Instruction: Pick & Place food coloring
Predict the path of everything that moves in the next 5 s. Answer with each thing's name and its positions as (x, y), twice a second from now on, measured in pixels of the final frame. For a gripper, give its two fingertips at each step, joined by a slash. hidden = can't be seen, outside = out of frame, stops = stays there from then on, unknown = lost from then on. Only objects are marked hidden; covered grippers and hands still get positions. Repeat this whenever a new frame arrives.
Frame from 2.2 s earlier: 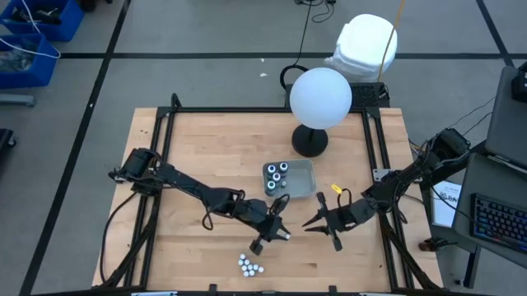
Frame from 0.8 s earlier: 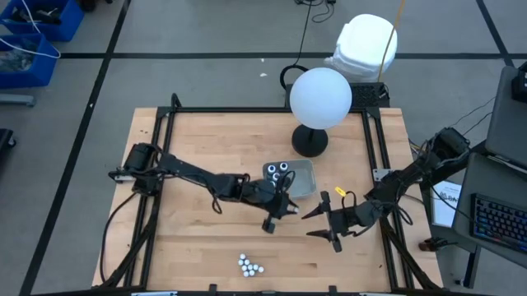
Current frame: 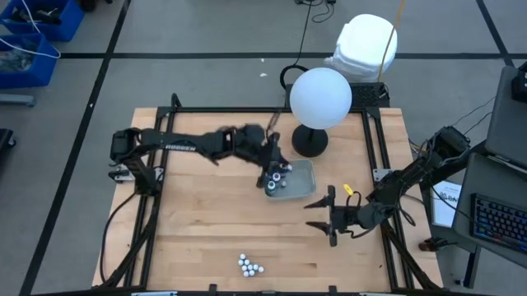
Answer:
small green food coloring bottle: (287, 168) (288, 194) (299, 203) (310, 192) hidden hidden hidden hidden hidden hidden hidden
robot's left gripper: (292, 166)/(291, 170) (290, 193)/(292, 197) (300, 198)/(303, 201) (311, 185)/(315, 188) (308, 177)/(311, 179) (308, 171)/(311, 174) (309, 176)/(312, 178) (309, 173)/(312, 176) (306, 184)/(309, 187) (302, 181)/(305, 184) (300, 179)/(303, 182)
robot's right gripper: (304, 222)/(304, 208) (314, 226)/(312, 212) (324, 238)/(321, 226) stops

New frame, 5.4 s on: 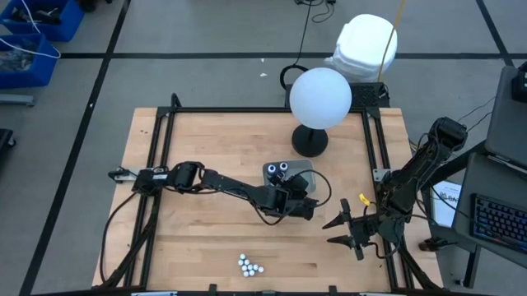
robot's left gripper: (301, 179)/(304, 182) (299, 177)/(305, 183) (305, 184)/(310, 192) (242, 210)/(242, 210) (236, 205)/(236, 205) stops
robot's right gripper: (326, 241)/(323, 229) (326, 241)/(323, 229) (327, 242)/(323, 231) (333, 254)/(327, 243) (298, 280)/(292, 269) (264, 280)/(260, 268) (260, 273)/(257, 262) stops

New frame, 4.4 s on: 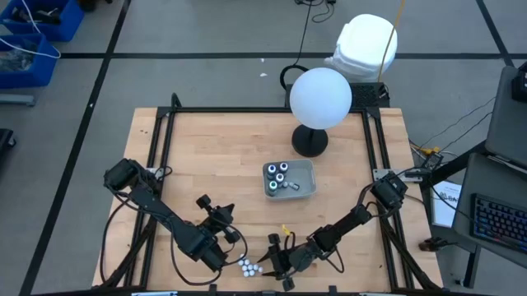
small red food coloring bottle: (261, 270) (260, 268) (265, 260) (273, 247) (293, 195) (295, 181) (293, 178) (292, 176) stops
robot's left gripper: (234, 203)/(234, 203) (234, 203)/(234, 203) (234, 203)/(234, 203) (234, 203)/(234, 203) (234, 203)/(234, 203) (234, 202)/(235, 202) (234, 202)/(235, 202) (235, 202)/(235, 202) (234, 202)/(234, 203) (234, 214)/(234, 215) (243, 253)/(244, 256)
robot's right gripper: (260, 274)/(258, 262) (259, 271)/(257, 263) (259, 271)/(258, 268) (269, 255)/(268, 252) (291, 190)/(292, 187) (291, 176)/(292, 173) (290, 176)/(291, 174) (288, 177)/(290, 173) (290, 176)/(292, 170) (311, 215)/(311, 214) (316, 219)/(316, 217)

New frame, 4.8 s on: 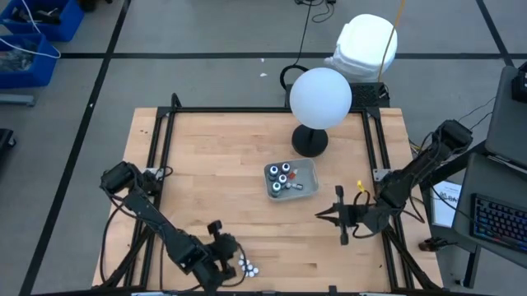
small dark food coloring bottle: (240, 262) (241, 262) (241, 262) (241, 262) (241, 262) (239, 265) (249, 254) hidden (302, 171) hidden hidden
robot's left gripper: (241, 243)/(241, 244) (238, 257)/(240, 267) (242, 261)/(243, 272) (243, 256)/(244, 267) (243, 259)/(244, 266) (241, 264)/(242, 267) (247, 255)/(247, 258) (294, 199)/(293, 202) (304, 169)/(303, 172) (304, 179)/(302, 182) (306, 175)/(305, 177)

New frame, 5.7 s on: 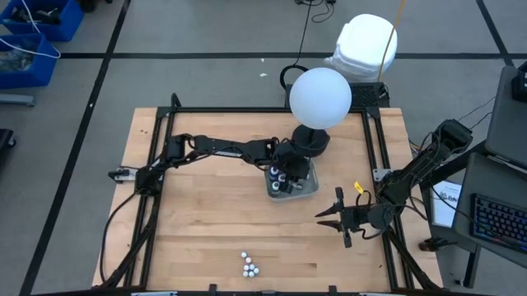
robot's left gripper: (308, 172)/(306, 177) (310, 164)/(307, 172) (245, 208)/(245, 209) (248, 237)/(247, 238) (249, 246)/(245, 258) (249, 247)/(243, 261) (248, 251)/(244, 260) (248, 251)/(244, 260) (247, 253)/(246, 256) (253, 232)/(252, 235) (298, 181)/(297, 184)

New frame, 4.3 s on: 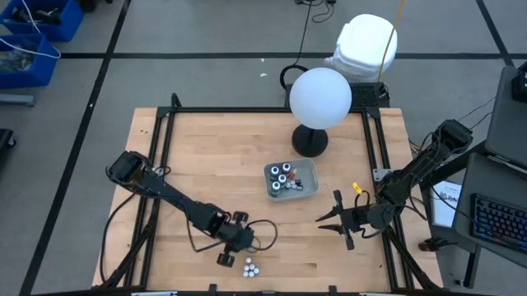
small dark food coloring bottle: (249, 249) hidden hidden hidden hidden (309, 186) stops
robot's left gripper: (246, 245)/(245, 248) (280, 196)/(279, 200) (305, 173)/(304, 176) (305, 174)/(304, 177) (306, 173)/(305, 175) (310, 166)/(307, 174) (282, 166)/(280, 178) (260, 244)/(258, 256) (254, 247)/(254, 257) (251, 251)/(252, 261) (251, 253)/(252, 262)
robot's right gripper: (317, 226)/(316, 222) (317, 226)/(316, 222) (317, 227)/(316, 222) (317, 227)/(315, 222) (317, 227)/(315, 222) (317, 227)/(316, 222) (317, 227)/(316, 222) (320, 236)/(318, 231) (331, 252)/(328, 248) stops

